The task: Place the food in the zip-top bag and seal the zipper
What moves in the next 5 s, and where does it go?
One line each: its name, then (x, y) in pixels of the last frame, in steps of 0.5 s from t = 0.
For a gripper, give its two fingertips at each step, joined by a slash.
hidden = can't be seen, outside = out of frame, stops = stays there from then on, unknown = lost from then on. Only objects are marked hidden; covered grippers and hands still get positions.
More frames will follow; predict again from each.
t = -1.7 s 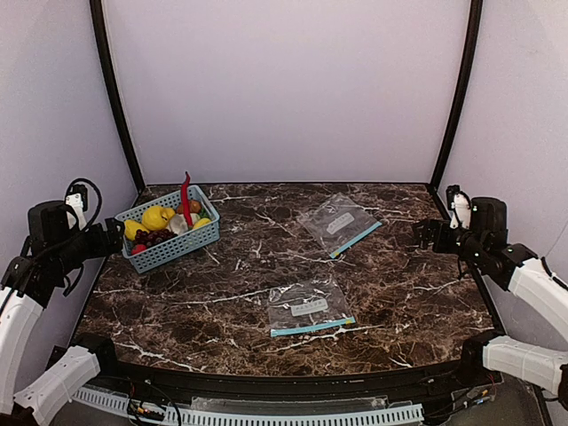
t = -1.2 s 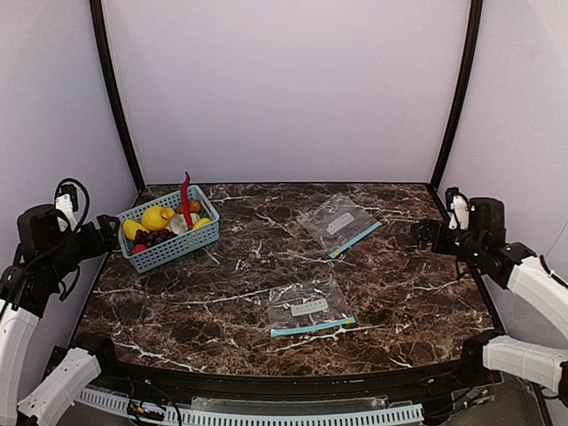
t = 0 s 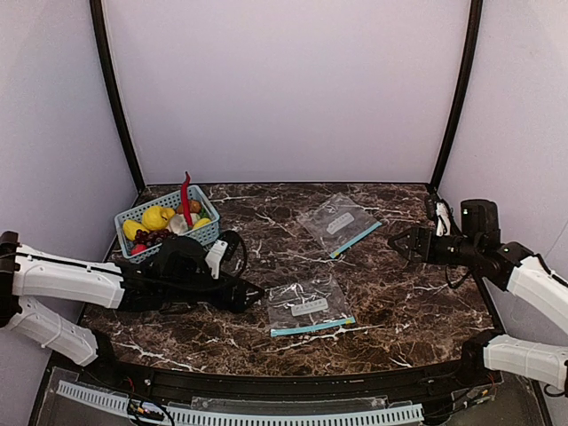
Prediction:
clear zip-top bag with blue zipper: (309, 307) (309, 307) (309, 307) (309, 307) (311, 305) (307, 289) (292, 251) (290, 231) (290, 219) (289, 212) (287, 203)
left gripper: (264, 291)/(262, 296) (270, 290)/(267, 295) (275, 289)/(273, 294) (278, 288)/(277, 293) (277, 287)/(276, 290) (275, 272)/(274, 275) (269, 237)/(268, 240) (265, 216)/(264, 219) (264, 201)/(264, 204) (263, 195)/(262, 198) (258, 193)/(257, 196)
right gripper: (388, 241)/(390, 245) (387, 242)/(390, 246) (386, 242)/(389, 247) (385, 243)/(388, 248) (386, 244)/(388, 248) (382, 249)/(385, 254) (366, 258)/(368, 265) (331, 248)/(333, 254) (301, 235)/(303, 239) (295, 225)/(297, 230) (296, 219)/(298, 223)

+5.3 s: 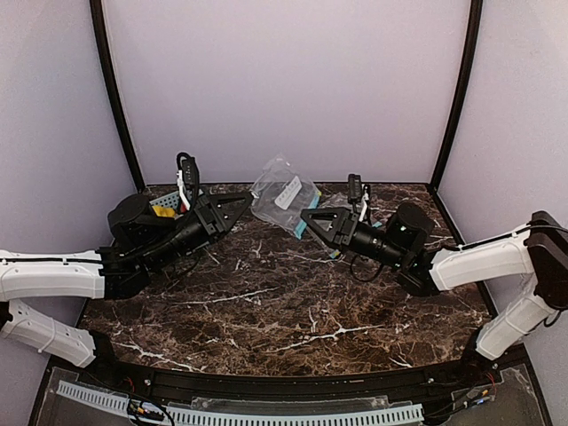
clear zip-top bag with blue zipper: (285, 196) (289, 196) (310, 214) (311, 254) (298, 291) (290, 312) (288, 314) (284, 314) (281, 302) (280, 310) (281, 311)
left gripper: (253, 195)/(252, 198) (254, 200)/(253, 202) (255, 230)/(254, 235) (233, 220)/(232, 224) (248, 228)/(246, 248) (262, 239)/(257, 259) (264, 248)/(261, 257) (264, 254)/(263, 260) (264, 263)/(263, 267) (264, 273)/(263, 278) (265, 275)/(264, 280)
right gripper: (301, 212)/(302, 217) (304, 211)/(304, 215) (315, 209)/(316, 213) (318, 256)/(320, 261) (313, 291)/(316, 296) (307, 309)/(311, 315) (305, 311)/(309, 316) (305, 310)/(308, 315) (298, 290)/(302, 296) (282, 256)/(279, 271) (268, 264)/(268, 273)

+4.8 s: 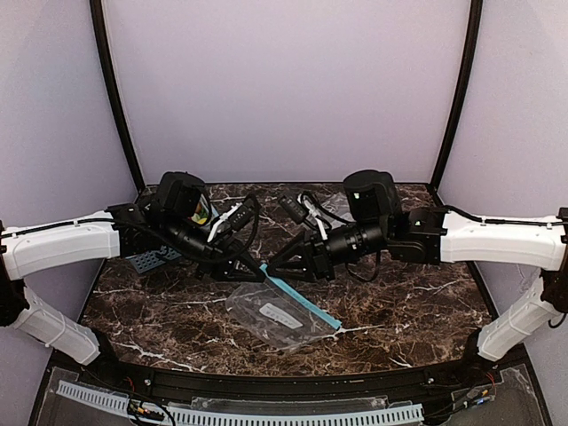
clear zip-top bag with blue zipper: (281, 311) (281, 311) (282, 311) (282, 311) (282, 307) (279, 300) (275, 294) (271, 289) (266, 281) (259, 274) (248, 267)
left gripper: (265, 275)/(264, 280) (265, 275)/(264, 280) (266, 275)/(264, 280) (267, 275)/(265, 280) (267, 272)/(265, 276) (265, 267)/(264, 272) (260, 259)/(258, 264) (255, 251)/(253, 255) (249, 241)/(247, 245) (242, 232)/(240, 236) (233, 225)/(231, 228)
right gripper: (268, 263)/(268, 272) (267, 266)/(269, 273) (268, 268)/(269, 273) (269, 269)/(271, 273) (270, 267)/(272, 272) (271, 268)/(273, 272) (272, 269)/(274, 274) (272, 271)/(274, 275) (273, 272)/(275, 276) stops

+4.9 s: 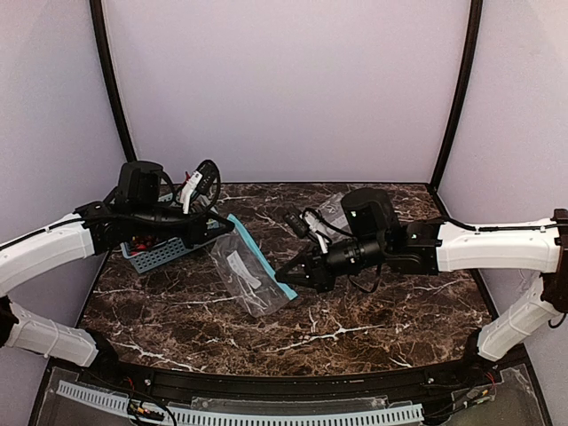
clear zip-top bag with blue zipper: (249, 268) (241, 262) (262, 262) (268, 277) (272, 287) stops
left gripper: (234, 225)/(233, 229) (225, 218)/(224, 222) (236, 225)/(234, 229) (245, 243)/(243, 247) (250, 255)/(248, 259) stops
right gripper: (275, 275)/(277, 280) (276, 278)/(279, 282) (277, 283)/(280, 288) (285, 273)/(288, 278) (289, 267)/(292, 272) stops

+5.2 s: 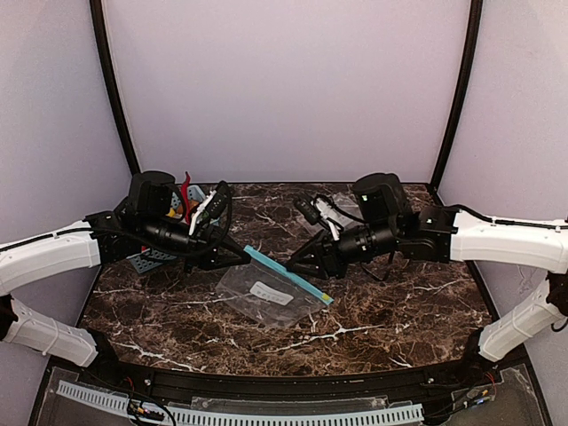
clear zip-top bag with blue zipper: (272, 290) (272, 290) (271, 291) (288, 275) (308, 256) (303, 265) (301, 268) stops
left gripper: (251, 257)/(249, 262) (251, 257)/(249, 262) (251, 257)/(249, 262) (262, 248)/(261, 252) (276, 237)/(275, 242) (289, 243)/(287, 247) (295, 246)/(293, 250) (295, 250)/(293, 253) (289, 256)/(287, 260) (288, 255)/(287, 259) (281, 261)/(280, 264)
right gripper: (286, 265)/(288, 271) (285, 270)/(288, 275) (284, 271)/(287, 275) (295, 261)/(298, 265) (309, 251)/(312, 254) (304, 256)/(306, 260) (300, 260)/(302, 264) (298, 261)/(300, 264) (296, 261)/(298, 265) (291, 264)/(293, 267) (293, 259)/(295, 263)

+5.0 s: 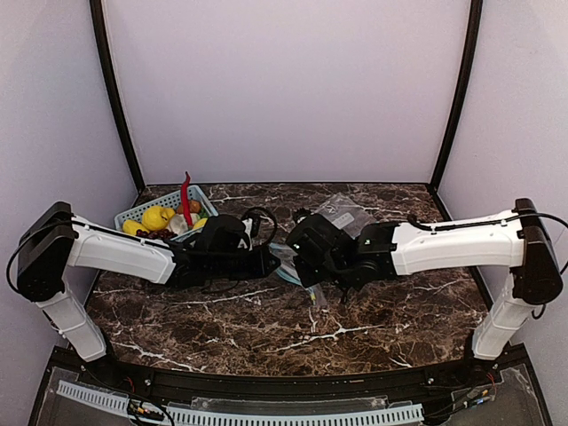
left gripper: (280, 261)/(280, 264) (287, 265)/(285, 269) (283, 262)/(281, 265) (281, 270)/(280, 274) (285, 266)/(283, 270) (280, 269)/(276, 275) (280, 267)/(271, 278) (277, 263)/(268, 272) (278, 262)/(270, 269) (275, 260)/(271, 265) (273, 259)/(271, 264)
right gripper: (293, 259)/(295, 263) (286, 263)/(288, 266) (287, 255)/(290, 258) (303, 253)/(306, 257) (302, 263)/(304, 267) (301, 264)/(303, 267) (300, 268)/(301, 271) (296, 275)/(298, 278) (293, 278)/(294, 282) stops

